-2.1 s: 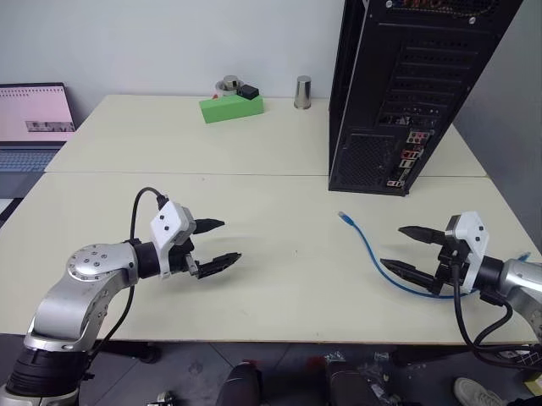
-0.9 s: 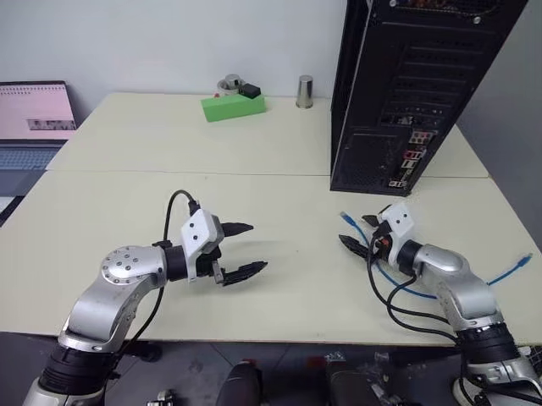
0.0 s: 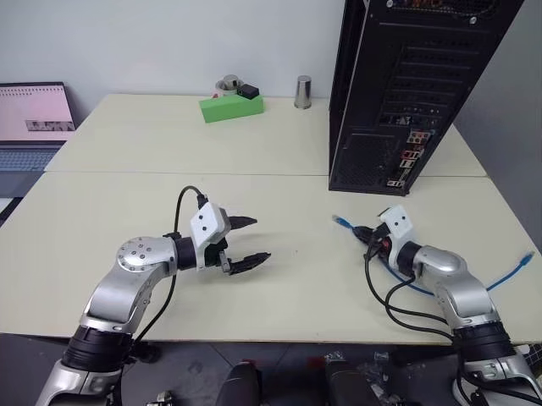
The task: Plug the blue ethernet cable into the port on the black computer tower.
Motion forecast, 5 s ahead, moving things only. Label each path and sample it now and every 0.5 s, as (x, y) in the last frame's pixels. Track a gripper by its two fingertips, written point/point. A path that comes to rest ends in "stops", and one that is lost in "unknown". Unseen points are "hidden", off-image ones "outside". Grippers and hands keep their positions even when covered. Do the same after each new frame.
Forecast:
blue ethernet cable: (429, 271) (394, 273) (391, 275) (390, 275) (392, 281) (391, 274) stops
left gripper: (257, 221)/(272, 254) (279, 228)/(283, 266) (284, 242)/(286, 267) (285, 253)/(287, 262) (294, 252)/(292, 261) (298, 238)/(293, 248) (300, 233)/(294, 244) (300, 231)/(295, 242) (302, 233)/(296, 244) (302, 233)/(296, 244) (302, 234)/(300, 248)
right gripper: (354, 227)/(351, 230) (308, 250)/(307, 255) (306, 255)/(305, 260) (305, 256)/(304, 261) (335, 233)/(329, 260) (307, 234)/(296, 254) (303, 235)/(296, 248) (302, 235)/(299, 242) (302, 236)/(297, 246) stops

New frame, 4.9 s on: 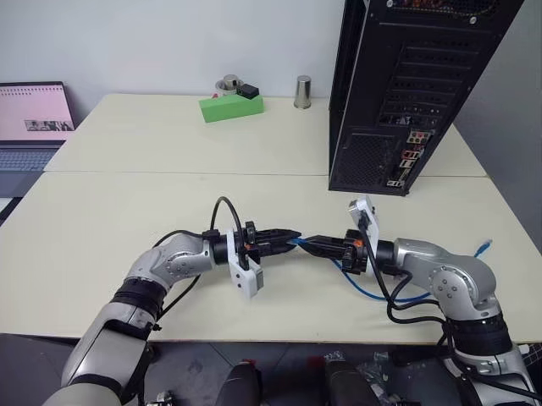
blue ethernet cable: (390, 272) (408, 264) (430, 255) (445, 247) (445, 244) stops
left gripper: (302, 234)/(297, 244) (307, 214)/(313, 231) (312, 189)/(329, 210) (319, 173)/(342, 197) (324, 171)/(347, 195) stops
right gripper: (303, 239)/(299, 244) (335, 216)/(333, 220) (373, 186)/(375, 189) (395, 162)/(401, 164) (401, 159)/(406, 161) (411, 161)/(417, 162) stops

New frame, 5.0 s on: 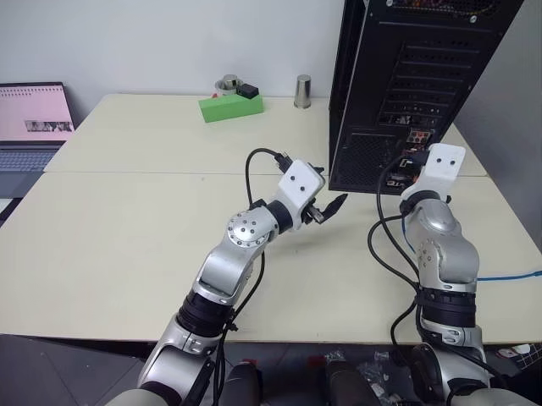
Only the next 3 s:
right gripper: (410, 156)/(416, 158) (409, 157)/(415, 159) (408, 157)/(414, 159) (407, 155)/(414, 157) (404, 154)/(410, 156) (400, 152)/(407, 154) (398, 151)/(406, 153)

